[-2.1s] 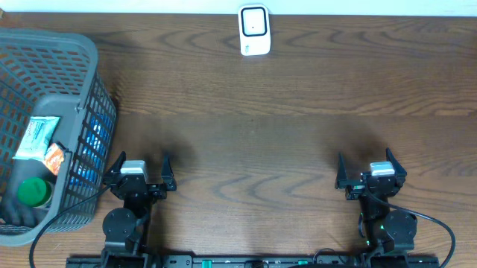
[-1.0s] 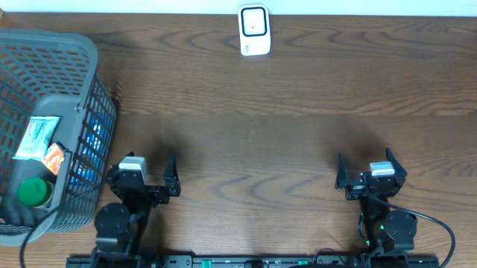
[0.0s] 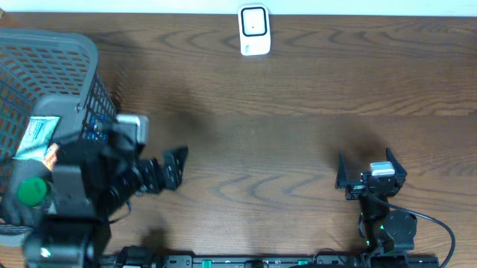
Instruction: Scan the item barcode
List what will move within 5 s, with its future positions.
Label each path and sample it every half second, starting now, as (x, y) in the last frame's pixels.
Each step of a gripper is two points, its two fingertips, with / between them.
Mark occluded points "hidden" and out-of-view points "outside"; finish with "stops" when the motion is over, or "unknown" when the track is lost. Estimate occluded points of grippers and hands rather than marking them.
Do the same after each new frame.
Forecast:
robot's left gripper: (141, 142)/(183, 146) (42, 124)/(88, 95) outside/(15, 145) (13, 197)/(36, 155) (12, 208)/(33, 169) (13, 208)/(31, 171) (27, 211)/(44, 174) (41, 210)/(53, 183) (10, 197)/(21, 170) (39, 104)/(57, 80) (191, 108)/(216, 103)

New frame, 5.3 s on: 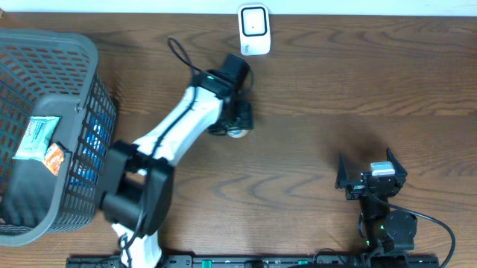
green-lidded jar: (238, 124) (248, 135) (254, 141) stops
small orange packet: (54, 158) (54, 158) (54, 158) hidden hidden hidden hidden hidden (134, 95) (184, 112) (226, 148)
robot's left gripper: (226, 125)/(248, 122) (250, 139)/(281, 127) (165, 75)/(207, 58) (11, 149)/(39, 110) (44, 172)/(67, 141) (47, 170)/(72, 143) (54, 158)/(61, 150) (28, 121)/(36, 109) (121, 89)/(133, 83) (181, 105)/(193, 102) (211, 140)/(242, 136)

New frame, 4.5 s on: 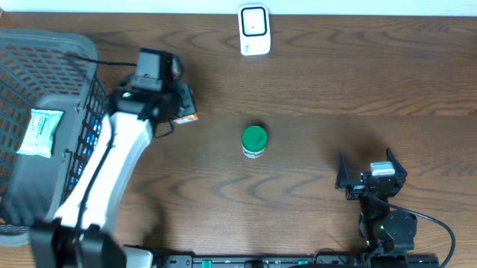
small orange packet: (184, 112) (226, 148) (228, 149) stops
light teal wipes pack: (41, 132) (41, 132) (41, 132) (41, 132) (41, 132) hidden hidden hidden hidden (208, 85) (207, 107)
robot's left gripper: (181, 105)/(193, 102) (211, 140)/(242, 136) (133, 85)/(171, 71) (18, 125)/(52, 95) (29, 124)/(67, 110) (27, 133)/(66, 128) (39, 134)/(51, 134) (39, 131)/(42, 131) outside (213, 91)/(215, 91) (198, 115)/(200, 115)

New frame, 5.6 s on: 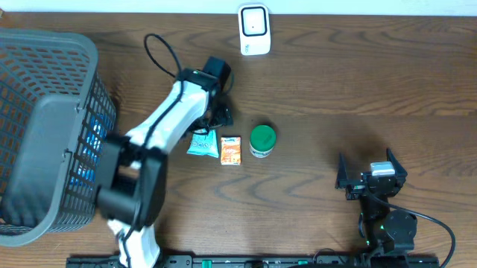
blue Oreo pack: (89, 149) hidden (89, 149) (89, 149) (89, 149) (89, 149) (89, 149) (89, 148) (70, 129) (39, 97) (152, 89)
robot's left gripper: (187, 131)/(220, 124) (128, 97)/(173, 83) (45, 119)/(90, 88) (29, 110)/(71, 75) (3, 130)/(30, 91) (44, 143)/(77, 120) (59, 151)/(92, 138) (75, 155)/(105, 143) (96, 148)/(98, 147) (30, 99)/(32, 98) (87, 67)/(89, 67)

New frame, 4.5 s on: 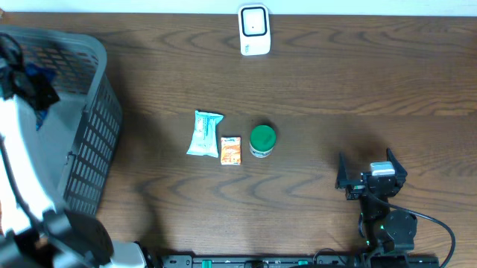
green-lidded jar: (262, 141) (262, 141) (262, 141) (262, 141) (262, 141) (262, 141) (264, 145) (266, 152) (262, 152) stops
blue Oreo pack: (39, 97) (152, 89) (264, 82) (323, 114) (320, 122) (313, 127) (305, 133) (304, 136) stops
robot's left gripper: (30, 99)/(32, 98) (87, 67)/(89, 67) (269, 73)/(270, 74) (326, 112)/(327, 112) (324, 120)/(325, 120) (317, 126)/(318, 126) (307, 128)/(309, 128) (297, 132)/(325, 131) (304, 117)/(338, 118) (245, 36)/(293, 47) (98, 31)/(165, 32)

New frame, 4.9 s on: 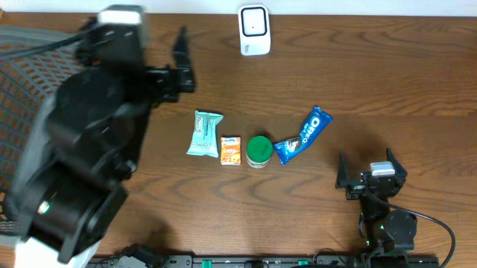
robot's left gripper: (115, 27)/(178, 30) (48, 44)/(121, 34) (17, 42)/(99, 32) outside/(36, 102) outside/(45, 166) (8, 177)/(79, 171) (16, 217)/(86, 214) (61, 176)/(117, 171) (120, 171)/(165, 179) (128, 175)/(164, 169) (127, 164)/(160, 156)
robot's right gripper: (342, 153)/(385, 149) (342, 153)/(385, 149) (342, 153)/(385, 149) (342, 153)/(385, 149) (342, 153)/(385, 149) (342, 153)/(385, 149) (330, 155)/(370, 146) (332, 150)/(371, 145) (301, 126)/(333, 126) (273, 127)/(310, 142) (261, 123)/(298, 137)

